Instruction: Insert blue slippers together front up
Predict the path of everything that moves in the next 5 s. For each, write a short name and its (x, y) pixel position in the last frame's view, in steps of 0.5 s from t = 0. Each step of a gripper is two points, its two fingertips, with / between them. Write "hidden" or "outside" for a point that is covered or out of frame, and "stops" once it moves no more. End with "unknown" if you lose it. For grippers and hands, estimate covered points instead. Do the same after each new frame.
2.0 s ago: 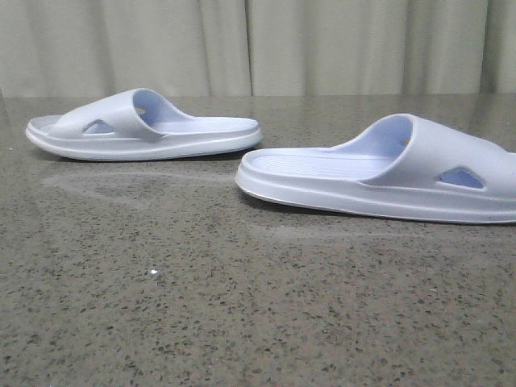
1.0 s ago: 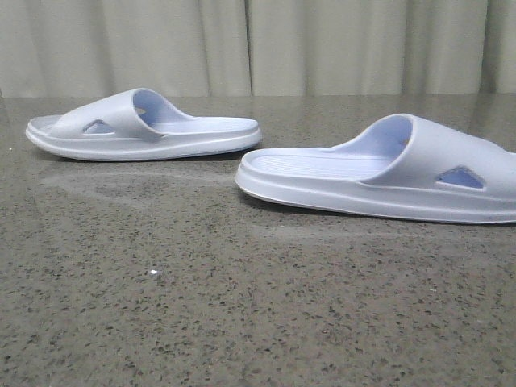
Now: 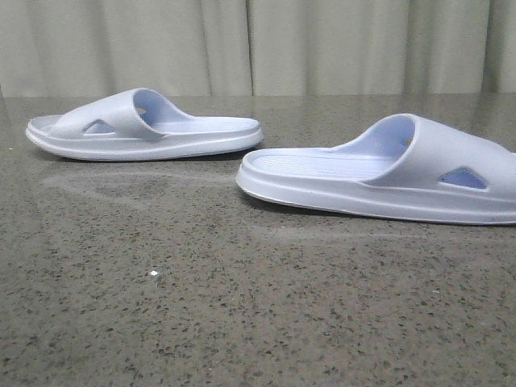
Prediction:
light blue slipper: (143, 130) (143, 130) (143, 130) (143, 130) (143, 130) (143, 130) (145, 129) (134, 122) (106, 112) (93, 110) (99, 93)
light blue slipper: (392, 174) (392, 174) (392, 174) (391, 174) (389, 174) (388, 174) (388, 174) (388, 174) (384, 149) (373, 90) (358, 43)
left gripper: outside outside outside outside outside (10, 68)/(0, 98) (54, 105)/(19, 131) (44, 102)/(27, 119) (21, 71)/(6, 88) outside outside

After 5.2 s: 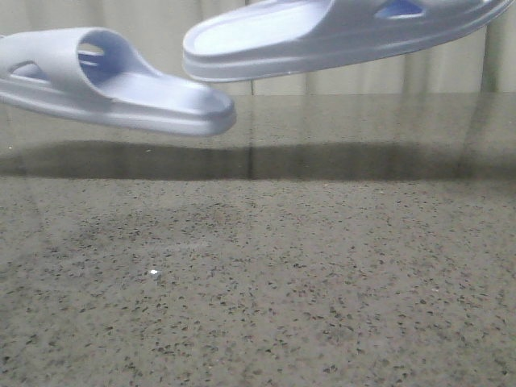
light blue slipper: (101, 85) (120, 43) (127, 55) (127, 58) (129, 84) (171, 116) (183, 132) (184, 136) stops
light blue slipper: (352, 24) (298, 20) (245, 43) (224, 50) (229, 92) (270, 108) (273, 105) (269, 104) stops
left gripper: outside (5, 3)/(0, 23) (24, 1)/(13, 16) (27, 0)/(13, 13) (33, 21)/(13, 38) (77, 72)/(56, 87) (73, 54)/(43, 87) outside outside outside outside
right gripper: outside (421, 18)/(443, 29) (347, 46)/(365, 59) (312, 53)/(326, 75) (381, 32)/(392, 62) (398, 32)/(409, 63) (400, 37)/(408, 61) outside outside outside outside

